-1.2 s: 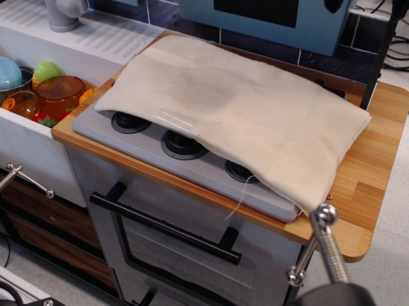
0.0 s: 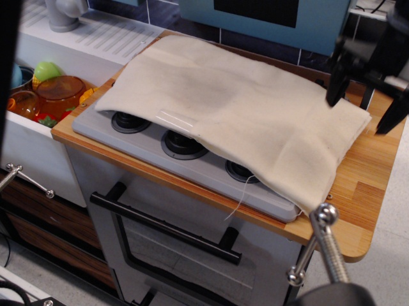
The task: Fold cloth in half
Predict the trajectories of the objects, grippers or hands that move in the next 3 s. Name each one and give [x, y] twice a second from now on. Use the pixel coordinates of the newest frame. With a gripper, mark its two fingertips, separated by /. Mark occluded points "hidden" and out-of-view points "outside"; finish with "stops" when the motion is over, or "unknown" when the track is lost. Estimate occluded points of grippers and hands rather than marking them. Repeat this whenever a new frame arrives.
cream cloth: [238, 111] [238, 111] [238, 112] [221, 101] [194, 82] [162, 69] [148, 86]
black robot gripper: [331, 106]/[378, 133] [315, 123]/[357, 151] [310, 135]/[338, 157] [281, 104]/[297, 114] [231, 46]/[241, 49] [143, 21]/[154, 24] [115, 22]/[135, 32]

